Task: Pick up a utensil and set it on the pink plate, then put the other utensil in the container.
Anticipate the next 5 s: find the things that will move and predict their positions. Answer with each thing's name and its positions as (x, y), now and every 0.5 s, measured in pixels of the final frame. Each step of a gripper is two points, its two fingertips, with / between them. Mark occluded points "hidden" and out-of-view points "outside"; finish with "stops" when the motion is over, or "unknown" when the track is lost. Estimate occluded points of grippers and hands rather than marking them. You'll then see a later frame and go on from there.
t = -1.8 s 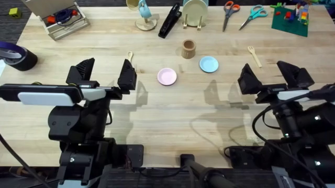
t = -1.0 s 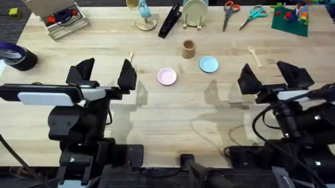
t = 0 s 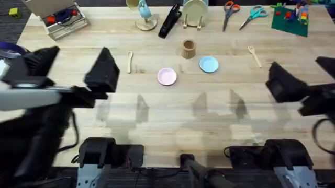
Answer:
robot's left gripper: (58, 48)/(101, 48) (46, 29)/(94, 29) (59, 19)/(102, 18) (72, 26)/(110, 25) (87, 34)/(120, 34) (103, 38)/(130, 38) (112, 43)/(135, 43) (117, 55)/(138, 55) (118, 57)/(138, 57) (118, 59)/(138, 58) (123, 60)/(133, 60)
robot's right gripper: (277, 63)/(317, 59) (291, 39)/outside (285, 32)/(327, 29) (282, 33)/(322, 30) stops

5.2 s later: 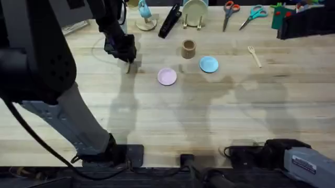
wooden spoon: (129, 62) (137, 65) (146, 67) (159, 67) (165, 71) (165, 74) stops
robot's left gripper: (129, 60)/(129, 60) (128, 64)/(128, 64) (132, 61)/(132, 61) (161, 62)/(161, 62) (167, 67)/(167, 67) (167, 72)/(167, 72) (167, 72)/(167, 72) (166, 72)/(169, 73) (165, 72)/(169, 73) (159, 61)/(171, 65) (145, 53)/(172, 62)

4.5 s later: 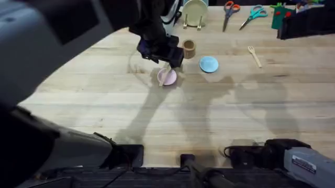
robot's left gripper: (159, 61)/(171, 65) (145, 53)/(172, 62) (131, 49)/(162, 59) (134, 46)/(164, 57) (152, 56)/(175, 73) (161, 61)/(180, 77) (163, 63)/(182, 79) stops
robot's right gripper: (282, 33)/(323, 30) (282, 33)/(322, 30) (282, 33)/(322, 30) (282, 33)/(323, 30) (282, 33)/(323, 30) (282, 33)/(322, 30) (279, 39)/(318, 36) (268, 45)/(297, 41) (253, 50)/(275, 46) (245, 54)/(265, 50) (249, 53)/(261, 51)

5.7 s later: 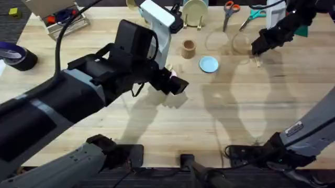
wooden fork: (255, 56) (263, 49) (292, 20) (306, 4) hidden hidden hidden hidden (237, 1) (225, 11) (214, 16)
robot's right gripper: (255, 53)/(255, 53) (261, 44)/(261, 44) (292, 11)/(292, 11) outside outside outside outside outside outside (230, 5)/(230, 5) (215, 6)/(215, 6)

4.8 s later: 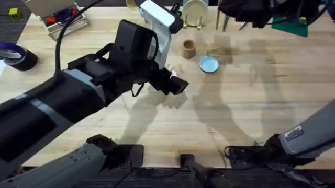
wooden fork: (219, 11) (208, 22) (205, 29) (202, 33) (201, 37) (200, 38) (199, 44) (198, 44) (198, 45) (199, 40) (200, 35)
robot's right gripper: (221, 4)/(221, 4) (209, 19)/(209, 19) (206, 25)/(206, 25) (204, 30)/(204, 30) (202, 35)/(202, 35) (202, 36)/(202, 36) (200, 41)/(200, 41) (200, 42)/(200, 42) (200, 42)/(200, 42) (200, 42)/(200, 42) (201, 36)/(201, 36)

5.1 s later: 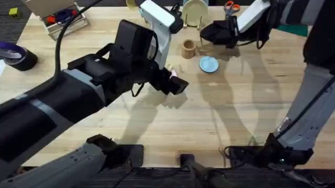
wooden fork: (200, 34) (199, 27) (191, 29) (191, 28) (191, 28) (190, 28) (189, 33) (187, 39) (186, 41) stops
robot's right gripper: (202, 33)/(202, 33) (201, 23)/(201, 23) (193, 26)/(193, 26) (193, 25)/(193, 25) (192, 24)/(192, 24) (192, 24)/(192, 24) (190, 29)/(190, 29) (188, 38)/(188, 38) (189, 41)/(188, 36) (190, 48)/(187, 29) (188, 40)/(187, 28)

